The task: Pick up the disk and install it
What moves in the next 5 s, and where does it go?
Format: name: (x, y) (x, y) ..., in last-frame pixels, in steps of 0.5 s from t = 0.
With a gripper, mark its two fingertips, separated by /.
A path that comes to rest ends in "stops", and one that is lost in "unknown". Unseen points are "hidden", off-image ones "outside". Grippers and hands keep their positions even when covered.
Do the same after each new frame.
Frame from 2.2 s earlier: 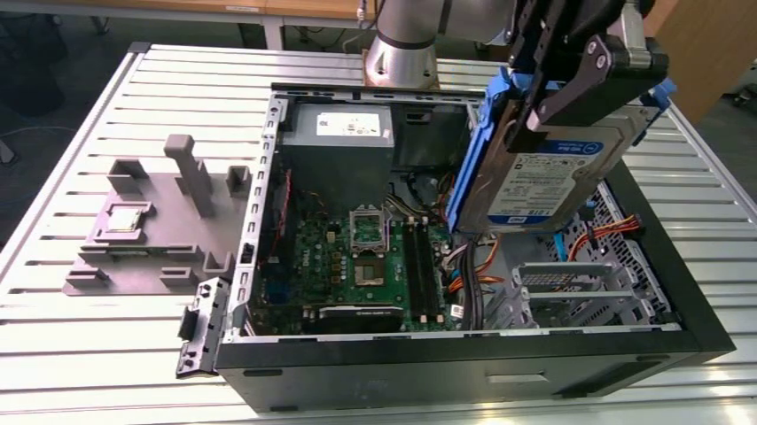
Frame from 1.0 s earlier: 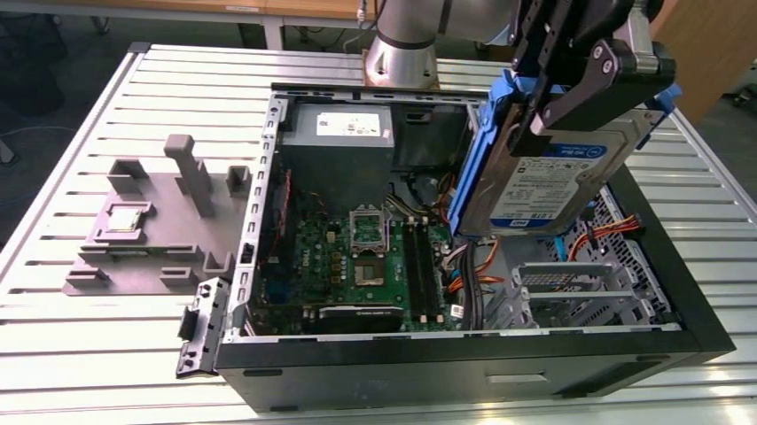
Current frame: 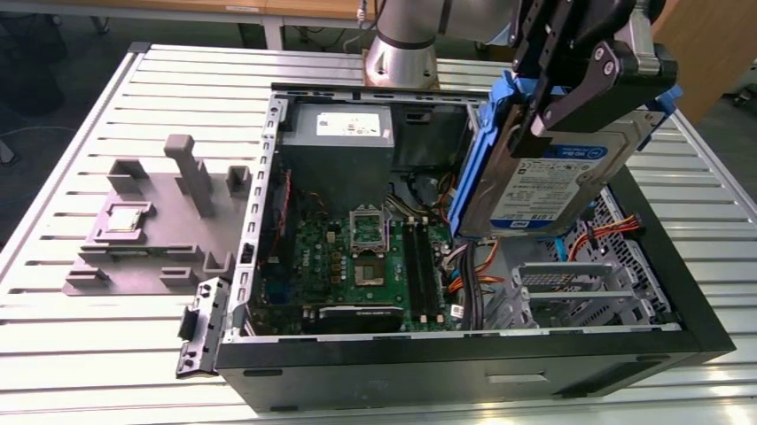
hard disk in blue caddy: (554, 163) (559, 172) (561, 178) (556, 169) (555, 168) (554, 167) (554, 165) stops
gripper: (511, 124)/(520, 152) (514, 133)/(524, 162) (516, 139)/(526, 168) (513, 131)/(523, 159) (512, 130)/(522, 157) (512, 128)/(521, 156) stops

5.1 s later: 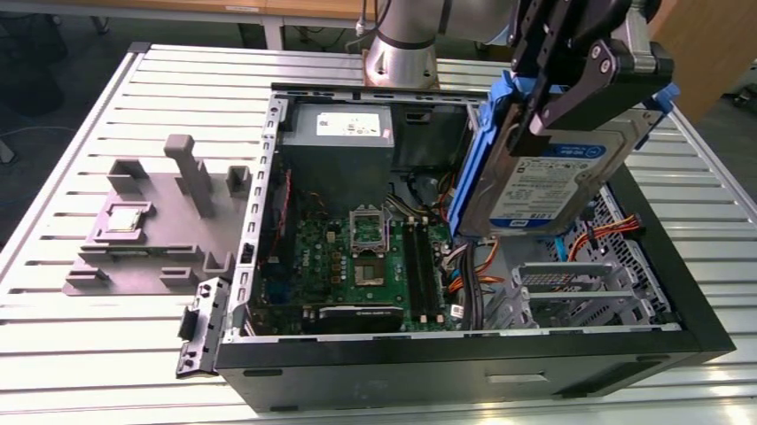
hard disk in blue caddy: (550, 161) (555, 164) (560, 167) (565, 170) (570, 174) (572, 181) (574, 184) (579, 188) (585, 194) stops
gripper: (510, 124)/(519, 151) (514, 123)/(524, 150) (518, 129)/(528, 156) (521, 131)/(531, 159) (529, 134)/(539, 161) (532, 142)/(542, 170) (534, 146)/(544, 174) (540, 149)/(550, 177) (547, 156)/(558, 184) (554, 163)/(565, 192) (555, 164)/(566, 193)

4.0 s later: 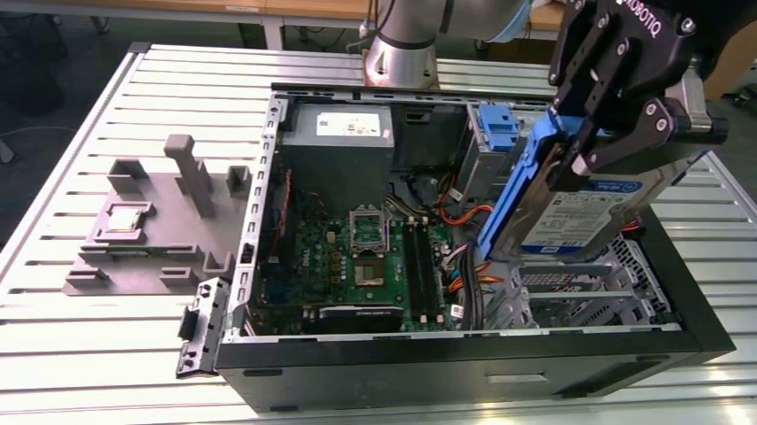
hard disk in blue caddy: (585, 194) (587, 196) (589, 198) (591, 200) (593, 201) (598, 202) (601, 202) (601, 202) (604, 202) stops
gripper: (547, 156)/(558, 184) (554, 163)/(565, 192) (555, 164)/(566, 193) (555, 164)/(566, 193) (555, 164)/(566, 193) (561, 164)/(573, 193) (563, 164)/(575, 193) (563, 165)/(575, 193) (567, 165)/(579, 193) stops

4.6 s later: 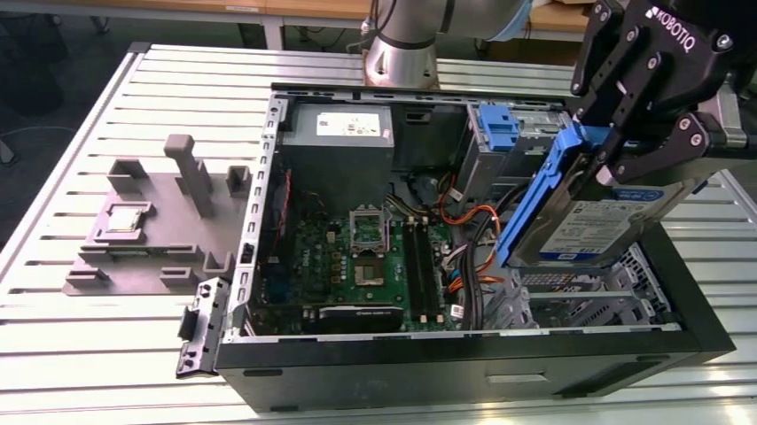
hard disk in blue caddy: (606, 202) (609, 203) (612, 203) (614, 204) (617, 205) (620, 206) (623, 208) (627, 212) (629, 214) stops
gripper: (569, 165)/(580, 193) (571, 165)/(583, 193) (575, 166)/(588, 194) (579, 168)/(591, 196) (584, 169)/(596, 198) (586, 171)/(598, 199) (590, 172)/(603, 200) (594, 177)/(607, 205) (596, 180)/(609, 208) stops

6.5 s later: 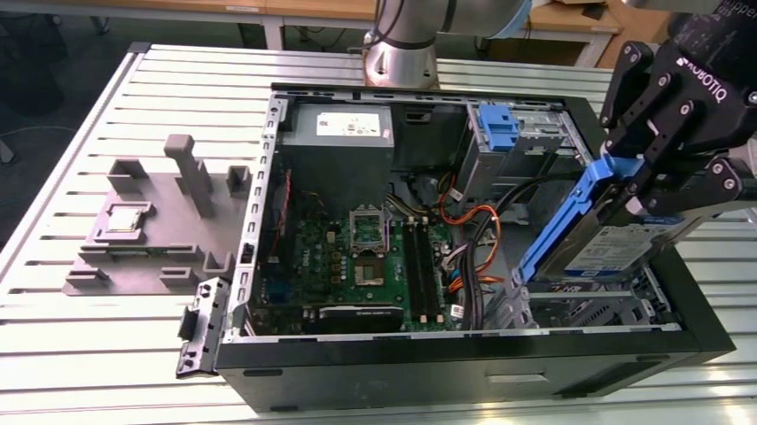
gripper: (596, 190)/(608, 218) (596, 192)/(608, 221) (595, 195)/(608, 223) (593, 198)/(606, 226) (591, 201)/(603, 229) (589, 203)/(602, 231) stops

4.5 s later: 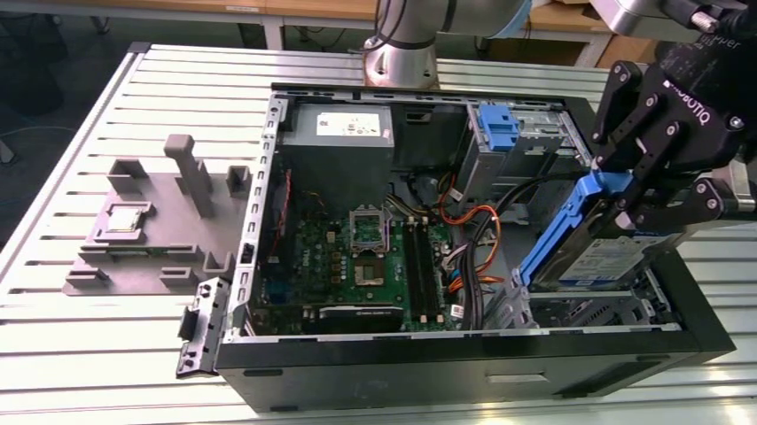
hard disk in blue caddy: (621, 233) (620, 233) (619, 233) (618, 234) (617, 235) (616, 236) (615, 237) (615, 237) (615, 237) (600, 255) (563, 298)

